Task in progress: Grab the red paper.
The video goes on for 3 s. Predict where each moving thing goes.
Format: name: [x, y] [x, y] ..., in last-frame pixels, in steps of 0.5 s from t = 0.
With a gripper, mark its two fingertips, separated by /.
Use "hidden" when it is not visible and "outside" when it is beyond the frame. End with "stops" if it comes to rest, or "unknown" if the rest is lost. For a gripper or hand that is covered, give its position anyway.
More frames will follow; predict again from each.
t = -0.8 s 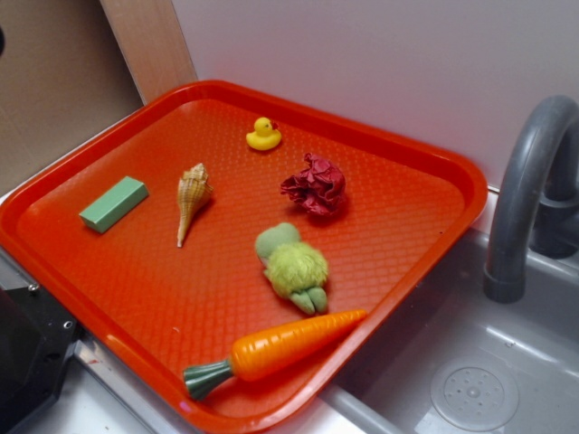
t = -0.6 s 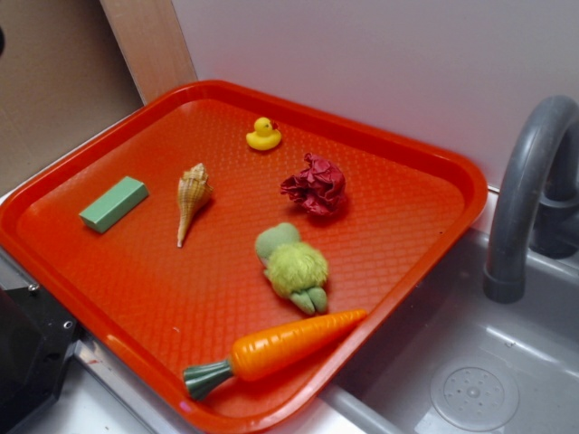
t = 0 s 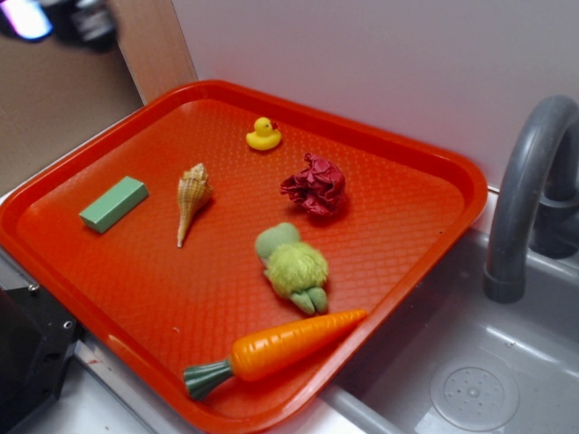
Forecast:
crumpled red paper: [315, 185] [315, 185] [315, 185] [315, 185] [306, 200] [285, 179] [259, 96]
robot's right gripper: [48, 37]/[98, 44] [209, 59]/[280, 52] [276, 111]/[347, 113] [304, 141]/[371, 151] [292, 191]/[348, 201] [276, 191]/[319, 201] [248, 83]/[291, 93]

